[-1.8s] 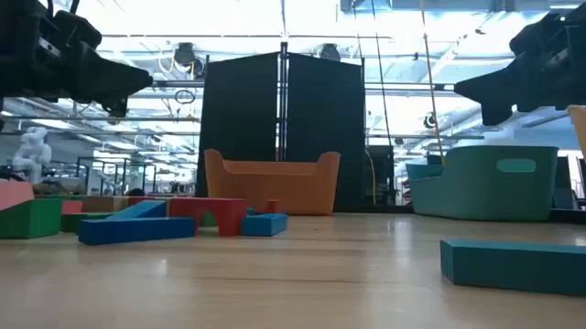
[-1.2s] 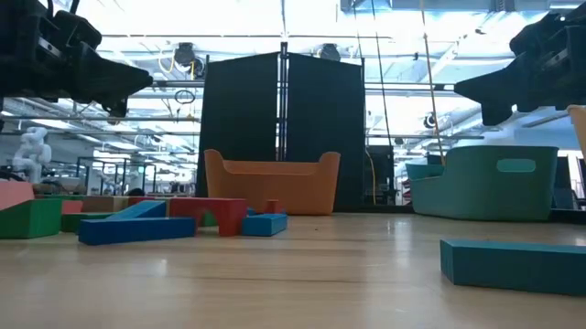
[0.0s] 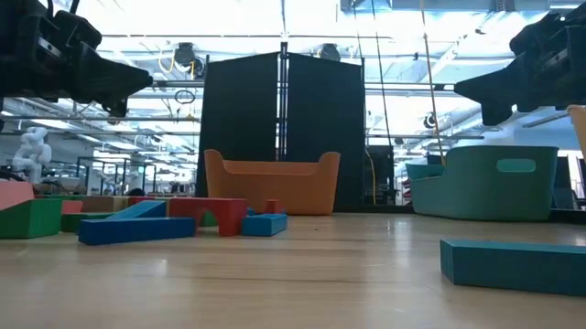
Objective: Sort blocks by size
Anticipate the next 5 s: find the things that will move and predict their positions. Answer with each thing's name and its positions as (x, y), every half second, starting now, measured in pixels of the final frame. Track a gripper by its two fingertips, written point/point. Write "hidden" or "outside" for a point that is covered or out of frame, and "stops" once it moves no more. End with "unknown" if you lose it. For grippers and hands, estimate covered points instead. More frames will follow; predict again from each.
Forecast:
robot's left gripper: (150, 81)/(146, 78) (154, 83)/(151, 82) (154, 64)/(150, 60) (155, 56)/(152, 51) (161, 60)/(159, 54) (182, 87)/(182, 77) (184, 121)/(187, 118) (182, 153)/(185, 155) (178, 178)/(181, 184) (182, 183)/(180, 190) (166, 203)/(164, 212)
robot's right gripper: (455, 89)/(455, 89) (455, 89)/(455, 89) (455, 71)/(455, 71) (445, 73)/(445, 73) (414, 62)/(414, 62) (368, 71)/(370, 74) (344, 69)/(347, 71) (337, 84)/(341, 84) (333, 93)/(339, 91) (332, 100)/(338, 100) (323, 77)/(329, 76)

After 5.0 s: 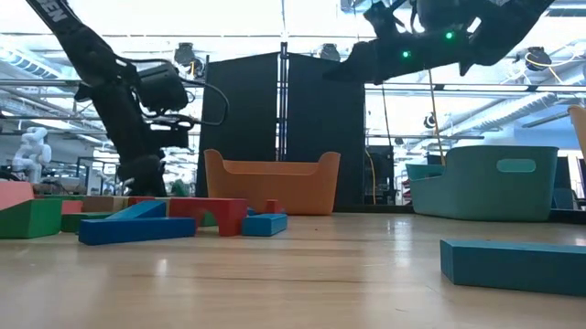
yellow arch block: hidden hidden hidden hidden hidden hidden (201, 148) (228, 114) (242, 145) (250, 168) hidden
robot's left gripper: (166, 203)/(164, 212) (173, 203)/(173, 208) (172, 205)/(174, 207) (173, 199)/(177, 199) (167, 202)/(171, 204) (173, 197)/(176, 198) (194, 145)/(197, 144) (223, 113)/(227, 111) (241, 145)/(246, 144) (243, 169)/(249, 169) (242, 169)/(253, 169)
robot's right gripper: (323, 77)/(329, 76) (328, 100)/(332, 98) (326, 95)/(331, 93) (324, 85)/(330, 84) (324, 81)/(329, 79) (324, 81)/(329, 80) (324, 81)/(329, 80) (323, 78)/(329, 76) (324, 75)/(331, 74) (327, 82)/(333, 81) (327, 82)/(334, 81)

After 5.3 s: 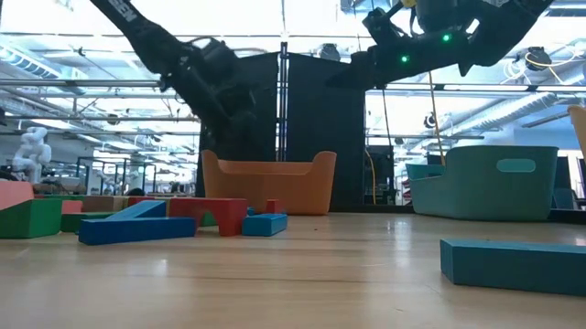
small blue block: hidden hidden hidden hidden hidden hidden hidden (224, 181) (237, 161) (242, 149) (249, 170)
robot's left gripper: (247, 155)/(256, 156) (236, 134)/(240, 135) (213, 159)/(214, 161) (205, 182)/(205, 186) (199, 191)/(200, 196) (198, 208)/(199, 212) (203, 206)/(203, 208) (224, 183)/(225, 183) (249, 147)/(252, 147) (240, 146)/(246, 146) (249, 175)/(255, 175)

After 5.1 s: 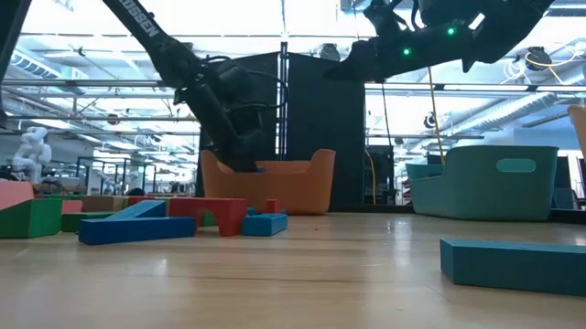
robot's left gripper: (250, 178)/(255, 178) (249, 180)/(255, 180) (245, 179)/(253, 181) (246, 156)/(256, 157) (235, 120)/(242, 118) (211, 151)/(214, 150) (210, 157)/(211, 158) (199, 187)/(198, 190) (203, 195)/(201, 198) (200, 207)/(198, 212) (202, 207)/(201, 209)

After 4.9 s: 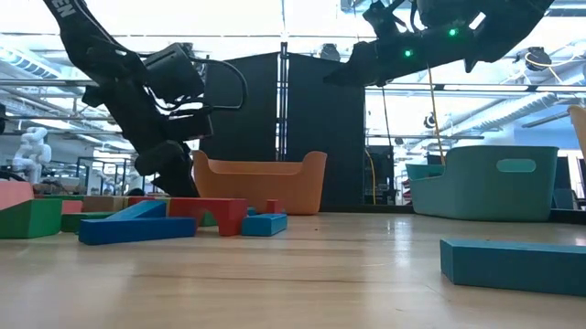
natural wood block: hidden (207, 183) (234, 146) (242, 139) (248, 168) hidden hidden hidden hidden hidden hidden
robot's left gripper: (199, 209)/(199, 211) (231, 180)/(231, 180) (255, 142)/(259, 141) (257, 136)/(262, 136) (258, 163)/(263, 163) (260, 162)/(266, 162) (259, 158)/(266, 158) (236, 120)/(241, 119) (213, 116)/(217, 114) (190, 135)/(194, 133) (151, 173)/(155, 175)

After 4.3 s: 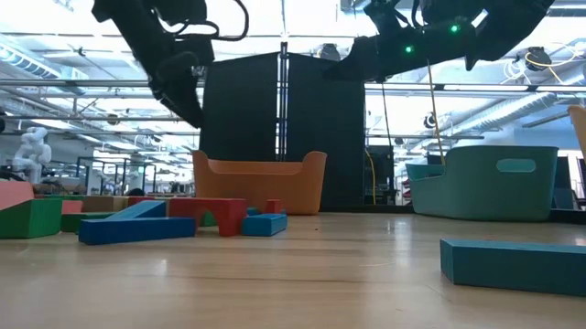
robot's left gripper: (198, 127)/(202, 126) (165, 160)/(168, 161) (132, 186)/(134, 190) (132, 198)/(136, 202) (133, 199)/(137, 201) (145, 188)/(148, 189) (168, 153)/(170, 153) (126, 176)/(138, 182) (110, 192)/(127, 199) (110, 207)/(122, 217) (113, 213)/(119, 218)

